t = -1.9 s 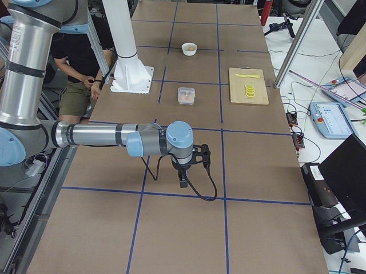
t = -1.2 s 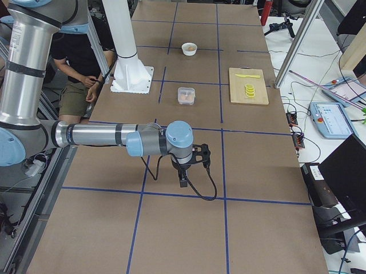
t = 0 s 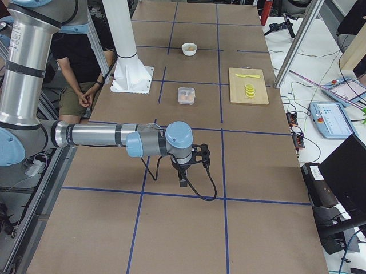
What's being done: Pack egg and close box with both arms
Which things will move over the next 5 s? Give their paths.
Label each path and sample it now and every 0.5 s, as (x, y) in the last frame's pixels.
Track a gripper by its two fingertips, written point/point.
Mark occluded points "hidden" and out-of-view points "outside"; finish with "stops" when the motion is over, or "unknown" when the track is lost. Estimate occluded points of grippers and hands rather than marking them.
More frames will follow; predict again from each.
robot's left gripper: outside outside/(200, 2) (203, 10)/(197, 13) (198, 27)/(189, 29) (191, 40)/(182, 41) (189, 44)/(181, 46) (190, 46)/(182, 47) (192, 47)/(184, 49) (193, 48)/(185, 50) stops
robot's right gripper: (182, 163)/(183, 183) (182, 163)/(183, 182) (181, 159)/(185, 178) (179, 155)/(183, 173) stops

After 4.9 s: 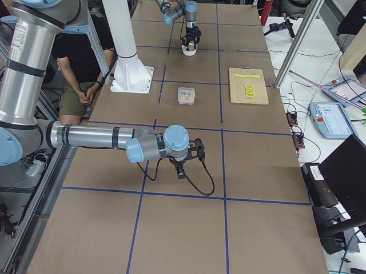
brown egg: (190, 49) (190, 49) (191, 49) (191, 47) (192, 44) (192, 52) (190, 70) (188, 79) (187, 83) (187, 87) (188, 90)
robot's left gripper: (193, 50)/(186, 52) (193, 50)/(186, 52) (193, 50)/(186, 52) (193, 49)/(188, 50) (193, 44)/(187, 46) (194, 52)/(189, 54) (189, 71)/(186, 73) (186, 85)/(184, 87) (185, 87)/(183, 90) stops

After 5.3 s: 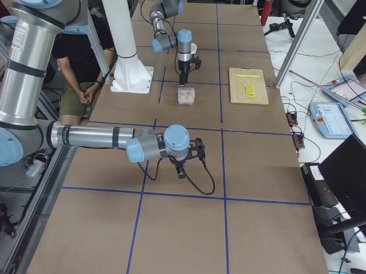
robot's left gripper: (185, 85)/(182, 90) (186, 73)/(184, 77) (194, 56)/(191, 60) (201, 44)/(197, 49) (208, 31)/(203, 37) (208, 13)/(201, 18) (206, 0)/(201, 5) outside/(202, 0) outside outside outside
robot's right gripper: (177, 155)/(180, 173) (180, 148)/(183, 165) (191, 121)/(191, 136) (189, 91)/(187, 104) (190, 69)/(189, 81) (198, 65)/(195, 78) (204, 83)/(201, 98) (198, 127)/(200, 144) (183, 156)/(184, 174) (178, 159)/(179, 178) (177, 160)/(178, 180)

